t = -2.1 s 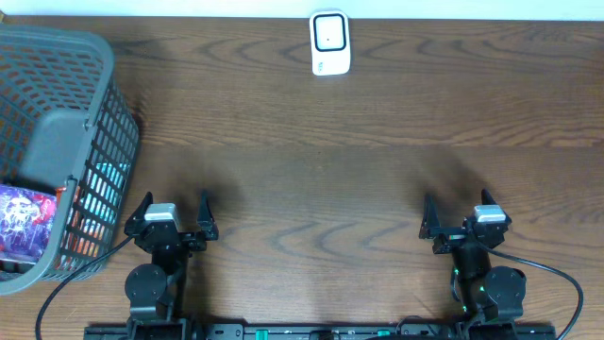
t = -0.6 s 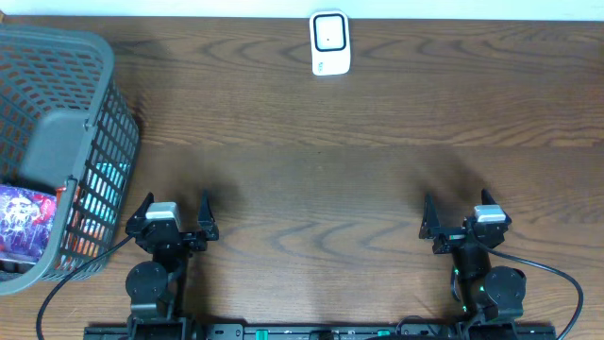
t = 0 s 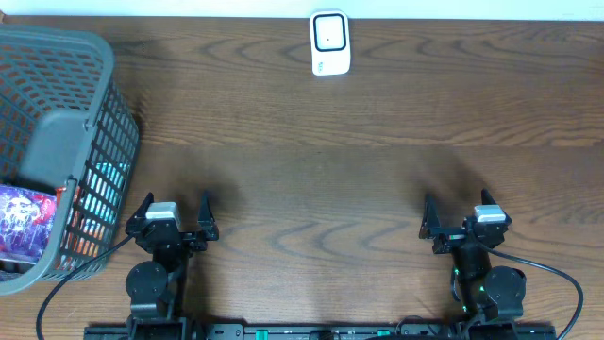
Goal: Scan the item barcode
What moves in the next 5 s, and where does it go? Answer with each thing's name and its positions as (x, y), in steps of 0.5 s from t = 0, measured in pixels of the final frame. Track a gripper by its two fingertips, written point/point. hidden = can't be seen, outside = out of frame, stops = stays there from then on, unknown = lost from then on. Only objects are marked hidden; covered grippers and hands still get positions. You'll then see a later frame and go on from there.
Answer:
purple square packet: (23, 224) (23, 224) (23, 224) (23, 224) hidden (23, 224) (23, 224) (23, 224) (23, 224) (22, 211) (40, 148)
robot's left gripper: (154, 195)/(204, 193) (199, 199)/(228, 196) (183, 175)/(181, 191) (54, 77)/(60, 69) outside outside outside/(19, 182) (6, 220)/(34, 185) (24, 231)/(45, 208) (37, 222)/(38, 220) outside

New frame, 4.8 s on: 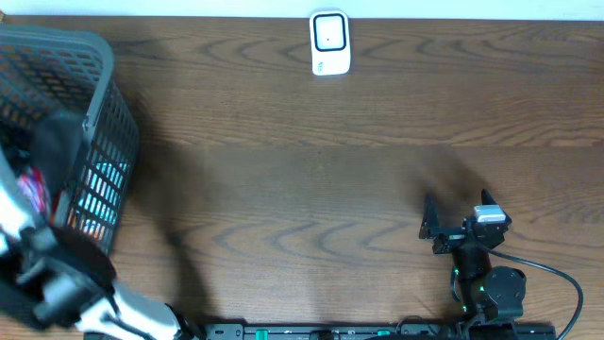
purple square packet: (21, 196) (62, 92) (253, 100) (308, 137) (313, 154) stops
robot's left gripper: (10, 169)/(11, 167) (64, 87)/(65, 84) (260, 117)/(263, 116) (314, 132)/(316, 132) (306, 149)/(338, 151) (221, 47)/(272, 36) outside outside/(18, 170) (6, 236)/(49, 209) (17, 227)/(56, 202) (42, 221)/(78, 198)

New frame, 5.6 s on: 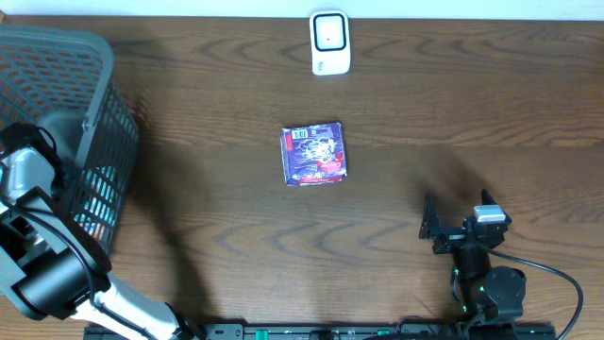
red-orange snack bar: hidden hidden (142, 74) (209, 106) (264, 143) (269, 145) stops
robot's left gripper: (60, 225)/(61, 224) (13, 141)/(15, 140) (41, 57)/(43, 56) (235, 104)/(237, 103) (262, 127)/(268, 126) (242, 93)/(281, 90) (43, 81)/(110, 58) outside (0, 193)/(45, 154) (39, 209)/(79, 176) (61, 213)/(97, 183)

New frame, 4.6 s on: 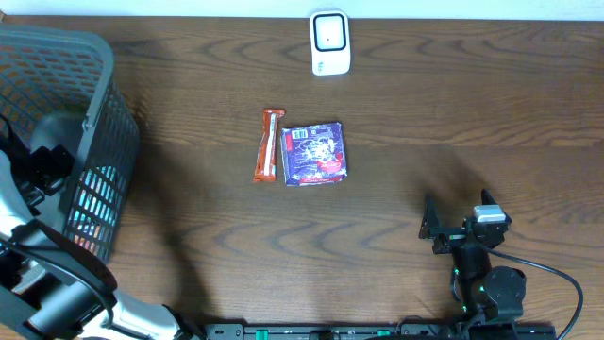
teal wipes packet: (95, 195) (95, 195) (89, 196) (58, 160) (61, 59) (263, 63) (337, 104) (378, 131) stops
robot's left gripper: (40, 210)/(80, 177) (63, 212)/(97, 184) (96, 200)/(98, 198) (36, 158)/(38, 156) (44, 36)/(46, 33) (273, 61)/(276, 60) (334, 117)/(337, 117) (335, 130)/(351, 127) (205, 40)/(233, 31) outside (4, 230)/(35, 183)

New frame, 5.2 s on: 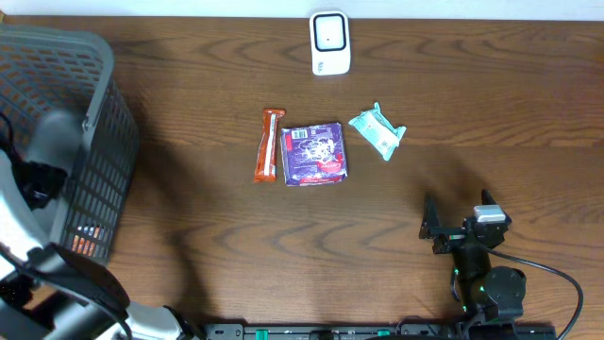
small orange tissue pack: (83, 245) (83, 245) hidden (45, 225) (84, 134) (147, 52) (263, 100) (337, 134) (349, 146) (361, 158) (363, 161)
robot's left gripper: (22, 243)/(54, 200) (51, 254)/(81, 215) (76, 259)/(98, 229) (73, 236)/(75, 234) outside (205, 53)/(207, 52) (328, 111)/(335, 112) (341, 122)/(349, 123) (332, 127)/(368, 133) (304, 143)/(349, 152) (234, 137)/(279, 132)

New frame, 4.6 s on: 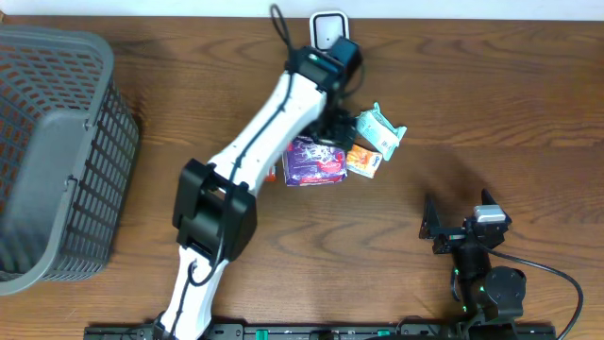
teal wipes packet: (378, 131) (378, 131) (378, 131) (378, 131) (378, 131) (378, 131) (378, 131) (380, 132) (387, 132) (406, 126) hidden
robot's left gripper: (295, 139)/(339, 147) (231, 136)/(275, 131) stops
robot's right gripper: (429, 195)/(479, 191) (429, 195)/(479, 191) (429, 193)/(479, 189) (412, 209)/(438, 185) (410, 152)/(453, 147) (397, 86)/(442, 81) (369, 122)/(399, 114) (373, 135)/(382, 132) (398, 129)/(398, 129) (444, 121)/(444, 121) (392, 132)/(407, 127)

